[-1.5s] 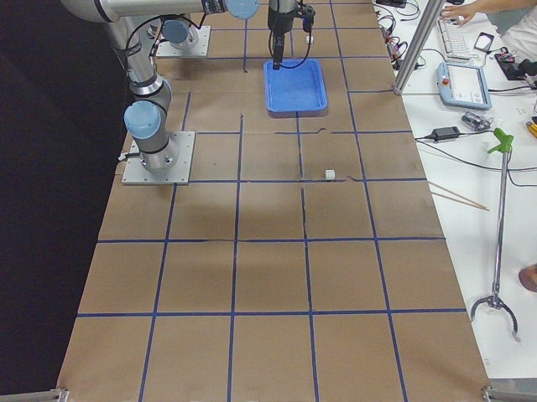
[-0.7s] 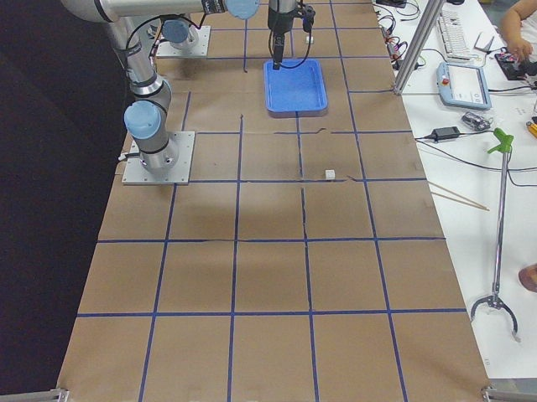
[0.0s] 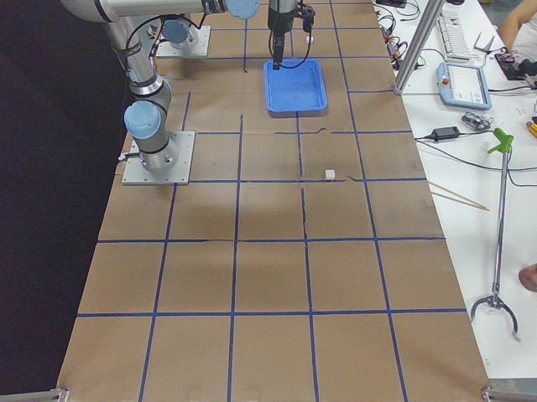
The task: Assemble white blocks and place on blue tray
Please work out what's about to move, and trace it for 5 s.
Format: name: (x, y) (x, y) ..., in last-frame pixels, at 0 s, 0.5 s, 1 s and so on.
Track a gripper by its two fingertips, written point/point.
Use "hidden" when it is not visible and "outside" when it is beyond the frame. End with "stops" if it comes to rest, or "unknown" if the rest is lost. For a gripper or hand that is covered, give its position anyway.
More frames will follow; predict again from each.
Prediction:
white block: (310, 39) (310, 39) (310, 39) (310, 39) hidden hidden hidden hidden (312, 39) (310, 51) (302, 64)
robot's left gripper: outside outside outside outside/(304, 5) (310, 17)/(309, 25) (311, 32)/(310, 41) (310, 37)/(309, 44) (312, 37)/(311, 40) (315, 40)/(313, 44) (311, 53)/(307, 56) (304, 67)/(297, 67)
robot's right gripper: (277, 53)/(276, 70) (277, 53)/(276, 69) (279, 53)/(280, 69) (279, 54)/(291, 69) (279, 70)/(302, 80) (288, 98)/(316, 101) (299, 120)/(326, 122) (318, 136)/(345, 137) (325, 153)/(350, 152) (321, 166)/(344, 163) (319, 170)/(341, 167)

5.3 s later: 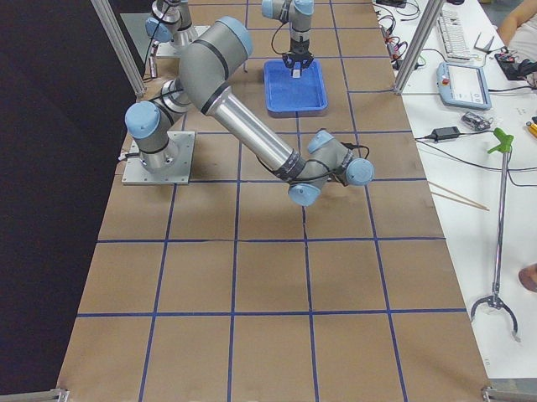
white block: (296, 73) (294, 79) (292, 84) (292, 84) (292, 84) (292, 84) (292, 84) hidden hidden hidden hidden
robot's left gripper: (300, 76)/(293, 76) (297, 84)/(290, 83) (300, 82)/(285, 81) (304, 67)/(285, 67) (295, 41)/(276, 44) (290, 20)/(280, 30) outside/(279, 11) outside outside stops
robot's right gripper: (318, 173)/(341, 171) (318, 178)/(340, 177) (320, 177)/(336, 176) (323, 177)/(335, 176) (326, 176)/(335, 176) (329, 161)/(338, 160) (320, 131)/(328, 130) (313, 110)/(322, 109) (312, 95)/(320, 95) (304, 85)/(311, 86) (296, 88)/(303, 88)

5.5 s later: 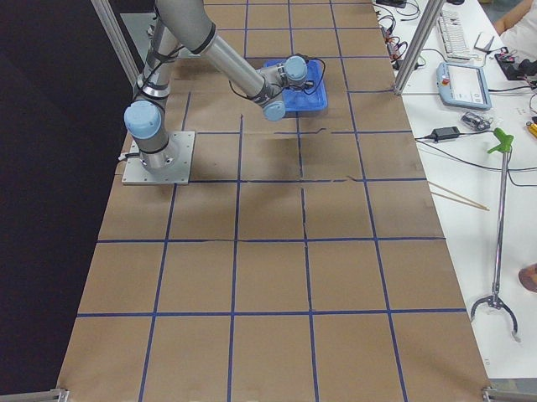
robot's right gripper: (293, 90)/(301, 90) (292, 90)/(299, 90) (290, 89)/(297, 88) (289, 89)/(296, 89) (288, 90)/(296, 90) (288, 90)/(295, 90) (287, 90)/(296, 90) (287, 90)/(297, 89) (287, 84)/(306, 84) (291, 76)/(312, 79) (291, 70)/(312, 79)

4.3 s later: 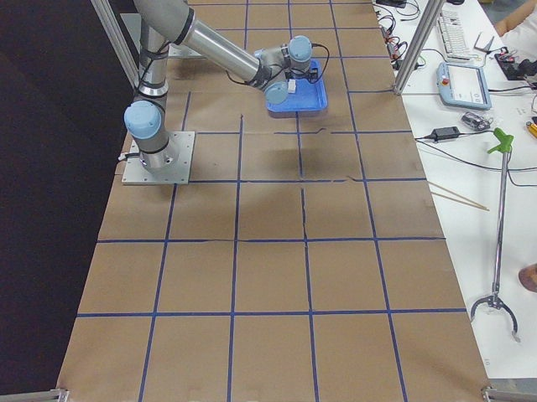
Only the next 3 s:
robot's right gripper: (290, 79)/(310, 80) (292, 72)/(313, 79) (291, 65)/(310, 79) (286, 57)/(296, 74) (283, 44)/(284, 62) (282, 41)/(281, 57) (283, 47)/(282, 63)

